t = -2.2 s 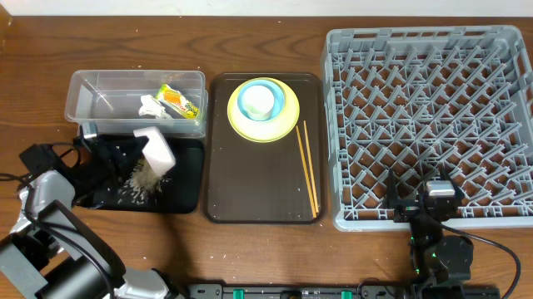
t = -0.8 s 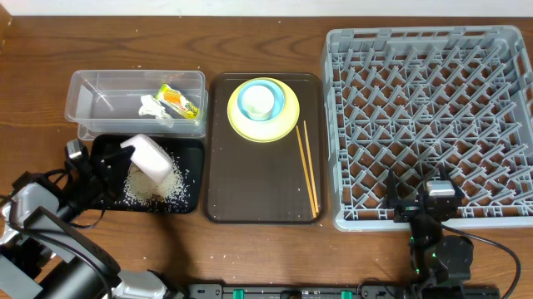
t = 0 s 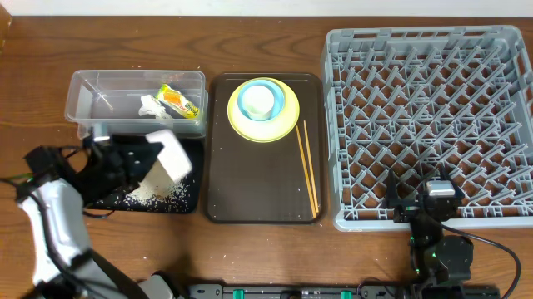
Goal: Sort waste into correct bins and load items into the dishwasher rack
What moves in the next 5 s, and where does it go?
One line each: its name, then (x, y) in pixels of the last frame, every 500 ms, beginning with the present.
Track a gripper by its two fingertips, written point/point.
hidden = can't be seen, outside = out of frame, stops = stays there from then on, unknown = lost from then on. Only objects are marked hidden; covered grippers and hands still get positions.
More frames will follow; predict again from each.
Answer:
white bowl: (170, 155) (192, 164) (213, 173) (231, 179) stops
robot's left gripper: (164, 147)/(164, 146) (218, 160)/(218, 160) (250, 178)/(250, 178) (253, 179)/(254, 179) (250, 174)/(264, 175) (230, 144)/(250, 145) (148, 154)/(178, 143) (145, 157)/(182, 141) stops
robot's right gripper: (391, 170)/(439, 168) (391, 170)/(439, 168) (391, 170)/(439, 168) (391, 170)/(439, 168) (391, 170)/(439, 168) (391, 170)/(439, 168) (391, 170)/(439, 168) (391, 170)/(439, 168) (392, 169)/(439, 168) (392, 165)/(442, 160) (381, 113)/(431, 105)

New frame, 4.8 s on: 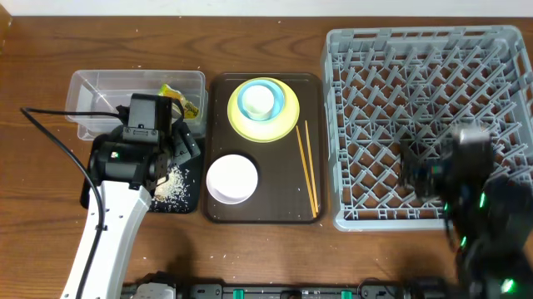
wooden chopstick: (306, 172) (306, 172) (306, 172) (306, 172) (306, 172) (306, 172) (306, 172) (320, 156) (345, 129) (375, 115) (373, 118)
robot's right gripper: (400, 136)/(454, 129) (311, 118)/(348, 104) (293, 138)/(297, 137) (300, 154)/(304, 153) (303, 165)/(309, 163) (303, 166)/(308, 165) (304, 167)/(307, 167) (308, 169)/(308, 169) (329, 121)/(329, 121) (378, 108)/(378, 108) (371, 115)/(371, 115)

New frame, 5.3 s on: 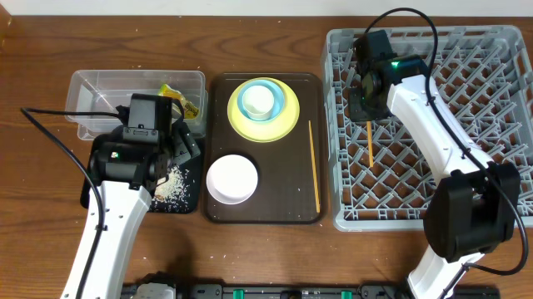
wooden chopstick: (368, 119) (362, 122) (359, 127) stops
robot's right gripper: (368, 112)/(368, 112) (361, 116)/(361, 116) (357, 120)/(363, 120) (349, 117)/(359, 116) (295, 138)/(305, 136) (299, 164)/(315, 161) (304, 164)/(319, 163) (303, 161)/(317, 160) (300, 163)/(312, 164) (298, 162)/(310, 161) (304, 155)/(315, 153)

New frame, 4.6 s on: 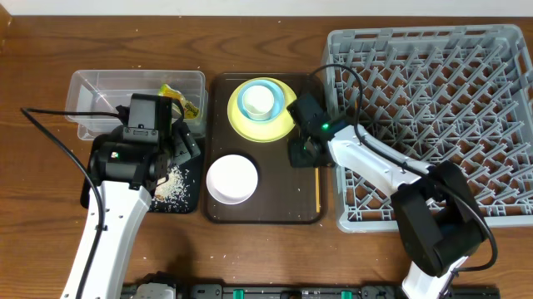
wooden chopstick: (316, 166) (316, 166) (316, 166) (323, 153) (335, 132) (346, 110) (374, 123) (376, 128) (376, 130) (374, 135) (373, 137)
robot's right gripper: (295, 157)/(308, 156) (306, 155)/(317, 154) (307, 169)/(319, 168) (303, 170)/(308, 170) (304, 165)/(304, 165) (350, 111)/(350, 111) (373, 127)/(373, 127) (377, 122)/(377, 122) (377, 126)/(380, 126) (372, 127)/(379, 127) (349, 123)/(356, 124)

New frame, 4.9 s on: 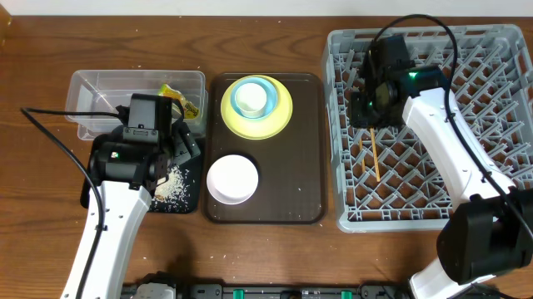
robot's left gripper: (143, 157)/(183, 140) (143, 157)/(183, 140) (143, 157)/(183, 140) (143, 157)/(183, 140) (143, 157)/(183, 140) (143, 157)/(183, 140) (143, 157)/(183, 140) (143, 157)/(183, 140) (141, 157)/(182, 141) (112, 155)/(157, 155) (109, 154)/(154, 156)
robot's right gripper: (352, 120)/(359, 121) (329, 144)/(337, 144) (325, 150)/(334, 149) (336, 139)/(348, 139) (337, 166)/(346, 166) (338, 166)/(339, 166) (334, 165)/(338, 165) (314, 130)/(324, 129) (250, 153)/(262, 145) (214, 182)/(223, 170) (218, 195)/(227, 181)

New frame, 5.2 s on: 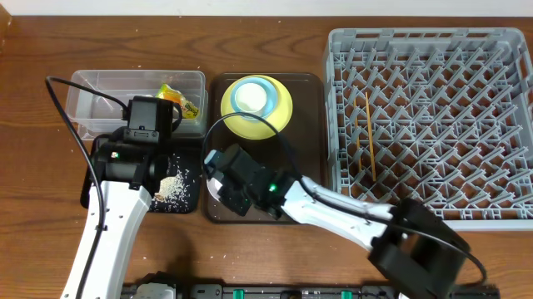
white bowl: (232, 179) (246, 179) (273, 168) (277, 168) (277, 167) (277, 166) (277, 166) (277, 167) (277, 167) (277, 165) (277, 161)
robot's right gripper: (222, 192)/(229, 182) (252, 172)/(253, 170) (270, 158)/(280, 151) (249, 184)/(261, 173) (261, 189)/(271, 179) (266, 187)/(270, 183) (264, 192)/(270, 184) (268, 190)/(269, 188) (265, 190)/(269, 186) (267, 188)/(267, 188) (259, 122)/(259, 122)

